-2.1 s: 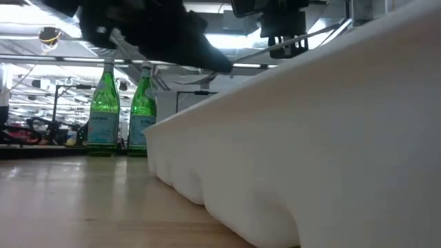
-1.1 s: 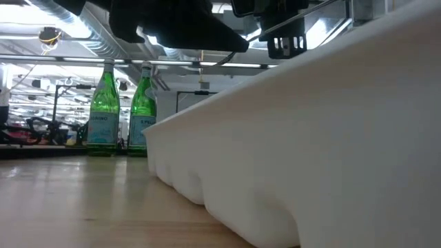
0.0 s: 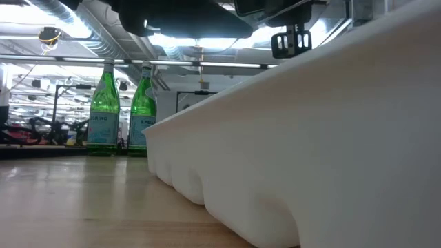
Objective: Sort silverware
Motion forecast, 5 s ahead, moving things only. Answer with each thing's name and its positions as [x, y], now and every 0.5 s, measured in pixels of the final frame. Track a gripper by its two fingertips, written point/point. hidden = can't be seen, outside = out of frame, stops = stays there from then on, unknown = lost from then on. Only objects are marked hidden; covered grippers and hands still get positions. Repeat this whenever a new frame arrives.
metal fork: [255, 26] [254, 25] [256, 24] [249, 24] [244, 27] [243, 31] [240, 32] [233, 29] hidden hidden hidden
robot's left gripper: [251, 34]/[251, 34] [252, 31]/[252, 31] [251, 27]/[250, 30] [251, 29]/[250, 32] [250, 30]/[250, 31] [250, 31]/[250, 31] [250, 30]/[250, 30] [239, 39]/[239, 39] [239, 11]/[239, 11] outside outside
robot's right gripper: outside/[270, 2] outside [261, 7]/[261, 7] [256, 9]/[256, 9] [246, 3]/[246, 3] [244, 4]/[244, 4] [248, 13]/[248, 13] [278, 20]/[278, 20] outside outside outside

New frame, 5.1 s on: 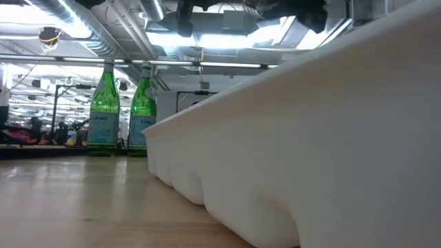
metal fork: hidden hidden hidden hidden [265, 54] [257, 69] [251, 105] [243, 103] hidden hidden hidden
robot's left gripper: outside outside outside outside outside outside [236, 10]/[240, 4] [235, 6]/outside [234, 2]/outside outside outside
robot's right gripper: outside/[269, 6] outside/[261, 15] outside outside [316, 57]/[316, 57] [311, 112]/[311, 112] [295, 139]/[295, 139] [287, 139]/[287, 139] [286, 138]/[284, 139] [294, 119]/[290, 121] [253, 66]/[251, 71]

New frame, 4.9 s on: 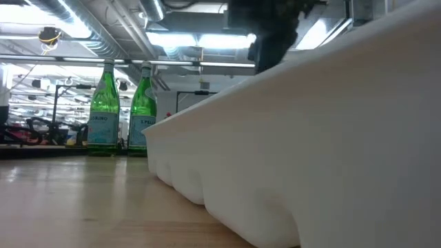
robot's right gripper: [259, 77]/[257, 80] [237, 15]/[236, 23] outside outside outside outside outside outside [384, 33]/[383, 41] [389, 64]/[387, 71] [389, 65]/[387, 72]

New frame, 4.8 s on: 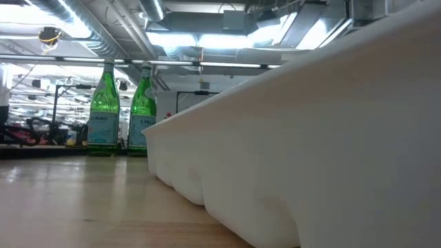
robot's left gripper: outside outside outside outside outside outside outside outside outside outside [226, 29]/[227, 23]
robot's right gripper: [389, 64]/[387, 71] [389, 66]/[387, 73] [395, 67]/[391, 73] [396, 27]/[389, 36] [389, 9]/[381, 18] [366, 46]/[360, 52] stops

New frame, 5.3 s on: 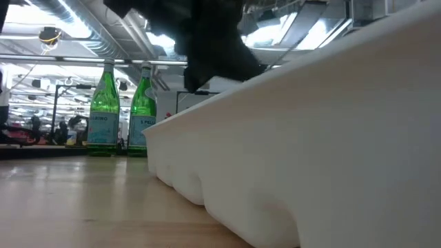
robot's left gripper: [261, 72]/[263, 69] [251, 116]/[253, 113] [252, 119]/[255, 114] [243, 108]/[250, 92] outside outside outside outside outside outside outside

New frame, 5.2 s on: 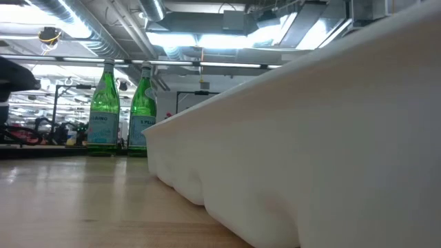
metal spoon: hidden hidden hidden hidden hidden [6, 159] [110, 84] [215, 8] [279, 30] [317, 43] hidden
robot's left gripper: outside outside outside outside/[4, 172] outside outside [60, 115]/[60, 114] [221, 9]/[221, 9] [294, 23]/[294, 22] [302, 93]/[302, 92] [300, 124]/[301, 118]

